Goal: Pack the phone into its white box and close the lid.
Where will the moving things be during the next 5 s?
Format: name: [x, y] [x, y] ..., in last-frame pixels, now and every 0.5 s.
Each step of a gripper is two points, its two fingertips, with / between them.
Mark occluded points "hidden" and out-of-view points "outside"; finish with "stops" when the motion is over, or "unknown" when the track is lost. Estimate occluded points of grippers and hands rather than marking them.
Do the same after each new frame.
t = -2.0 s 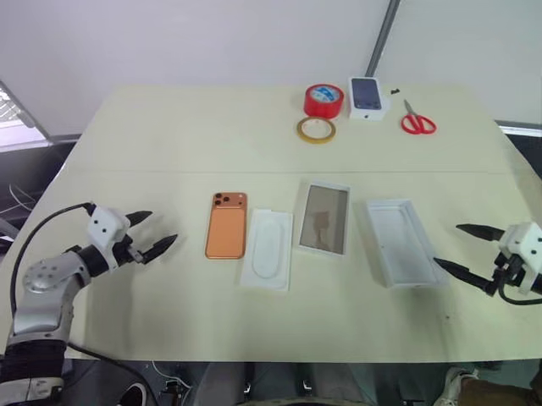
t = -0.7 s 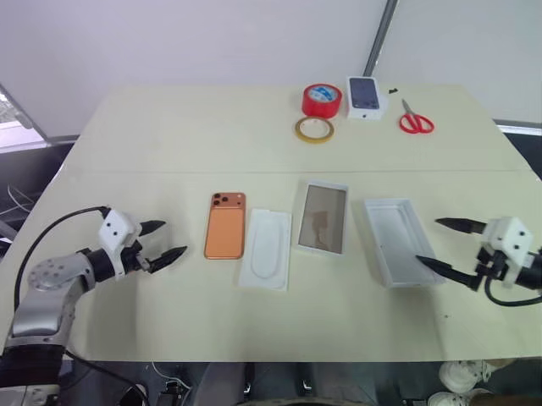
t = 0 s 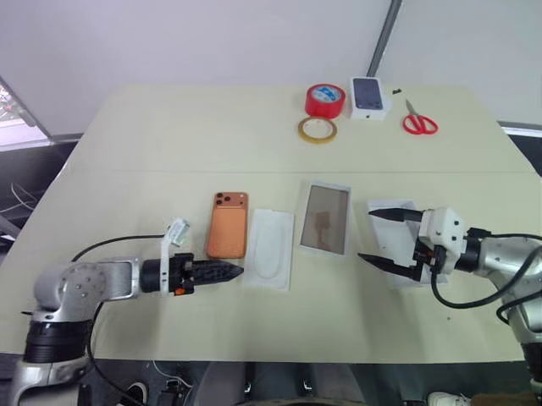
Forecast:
white moulded insert tray: [268, 249] [270, 249] [268, 238] [256, 211] [264, 202] [284, 200] [302, 216] [309, 228] stops
white box base with brown interior: [324, 218] [324, 218] [324, 218] [324, 218] [316, 222] [312, 231] [309, 230] stops
left gripper: [240, 268]/[244, 271] [258, 267]/[255, 270] [254, 262]/[252, 264] [241, 239]/[239, 242] [251, 230]/[248, 233] [268, 228]/[266, 231] [285, 240]/[283, 243] [285, 232]/[282, 235] [211, 204]/[228, 212] [208, 215]/[204, 220] [218, 221]/[212, 225]
right gripper: [368, 213]/[357, 254] [368, 210]/[355, 251] [351, 213]/[340, 253] [317, 225]/[310, 265] [306, 254]/[304, 259] [314, 241]/[313, 268] [367, 223]/[360, 249] [320, 200]/[314, 219] [303, 233]/[303, 236] [285, 194]/[286, 196] [249, 222]/[249, 225]

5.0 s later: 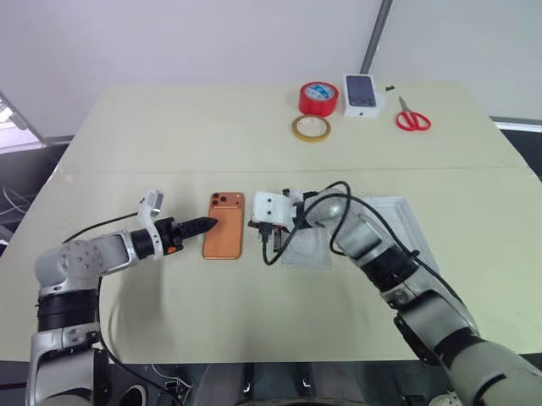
orange phone: [227, 225] [227, 225] [225, 224] [223, 225] [223, 222] [223, 213] [224, 206] [228, 206] [257, 197] [257, 202] [264, 223]
white moulded insert tray: [305, 228] [305, 228] [305, 228] [305, 228] [305, 228] [305, 228] [303, 229] [299, 229] [270, 224] stops
white box base with brown interior: [305, 230] [305, 230] [305, 230] [305, 230] [305, 230] [305, 230] [303, 230] [299, 230] [270, 225] stops
left gripper: [218, 221]/[212, 225] [224, 224]/[218, 228] [231, 225]/[226, 229] [230, 228]/[226, 232] [230, 229]/[227, 232] [230, 221]/[227, 224] [232, 214]/[228, 217] [235, 214]/[232, 217] [264, 207]/[261, 211] [263, 212]/[260, 216] [270, 223]/[265, 228]
right gripper: [249, 222]/[249, 225] [246, 227]/[246, 230] [244, 226]/[244, 230] [243, 227]/[243, 230] [246, 217]/[244, 224] [270, 222]/[269, 244] [299, 257]/[302, 282] [302, 263]/[301, 267] [271, 255]/[271, 260] [306, 241]/[305, 270] [315, 227]/[312, 253]

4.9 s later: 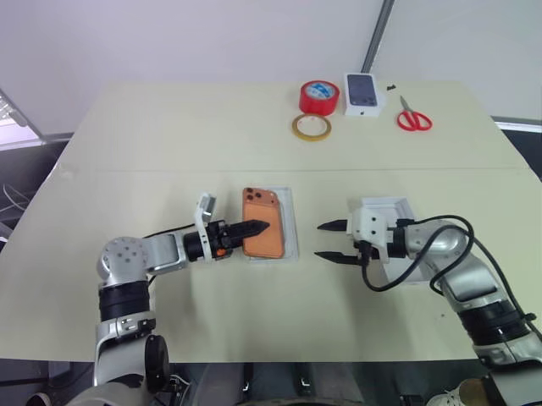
orange phone: [263, 223] [272, 221] [270, 223] [281, 226] [306, 234] [339, 243] [343, 243] [340, 241] stops
white moulded insert tray: [272, 224] [272, 224] [272, 224] [282, 227] [306, 234] [340, 244] [344, 244] [341, 242] stops
white box base with brown interior: [272, 225] [272, 225] [272, 225] [282, 228] [306, 235] [340, 244] [344, 245] [341, 243] stops
white box lid with orange phone picture: [400, 241] [400, 241] [400, 241] [405, 243] [410, 243] [418, 242] [422, 242] [426, 242] stops
left gripper: [270, 224]/[267, 228] [271, 220]/[260, 230] [246, 210]/[240, 215] [257, 222]/[255, 226] [281, 233]/[280, 236] [313, 243]/[312, 246] [308, 237]/[308, 239] [293, 226]/[294, 229] [279, 215]/[280, 218] [251, 205]/[257, 229] [248, 219]/[253, 248]
right gripper: [317, 228]/[314, 253] [307, 227]/[304, 252] [307, 222]/[305, 236] [309, 226]/[308, 232] [329, 233]/[330, 237] [362, 240]/[364, 245] [372, 239]/[373, 243] [376, 235]/[376, 240] [380, 232]/[379, 237] [408, 223]/[389, 239] [412, 228]/[389, 240]

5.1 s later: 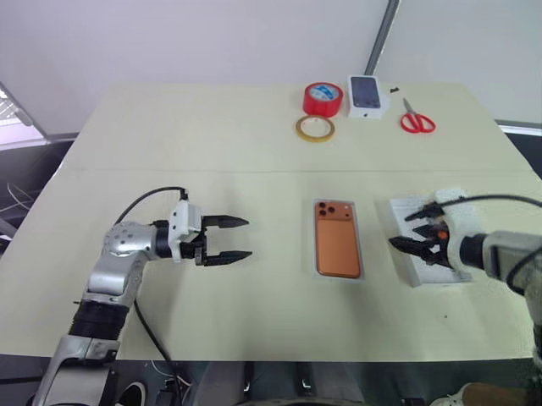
white box lid with orange phone picture: [429, 243] [429, 243] [426, 239] [379, 166] [314, 181] [291, 219] [298, 227] [316, 228] [327, 233] [324, 234] [331, 235]
left gripper: [249, 222]/[252, 253] [252, 229]/[257, 260] [254, 226]/[260, 256] [257, 220]/[263, 249] [257, 200]/[267, 226] [262, 206]/[269, 222] [280, 219]/[280, 221] [304, 221]/[304, 224] [332, 222]/[331, 224] [298, 202]/[297, 205] [307, 216]/[306, 218]
right gripper: [412, 229]/[389, 240] [398, 252]/[388, 252] [401, 249]/[399, 250] [362, 176]/[360, 174] [309, 195]/[306, 192] [287, 229]/[283, 226] [295, 231]/[291, 227] [314, 223]/[309, 219] [372, 230]/[366, 222] [362, 219]/[361, 217] [361, 216]/[359, 213]

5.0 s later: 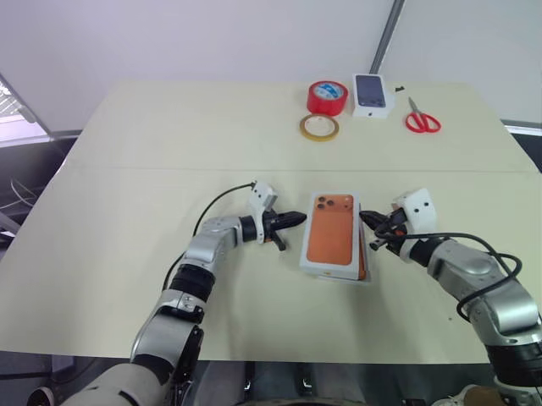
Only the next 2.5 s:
white box lid with orange phone picture: [331, 235] [346, 239] [347, 240] [344, 241] stops
left gripper: [307, 216]/[306, 218] [317, 220]/[316, 222] [318, 223]/[318, 226] [331, 227]/[330, 229] [349, 228]/[348, 230] [284, 188]/[299, 211]
right gripper: [361, 216]/[359, 213] [371, 221]/[370, 218] [372, 230]/[371, 228] [356, 246]/[355, 246] [338, 264]/[338, 266] [366, 203]/[348, 224]

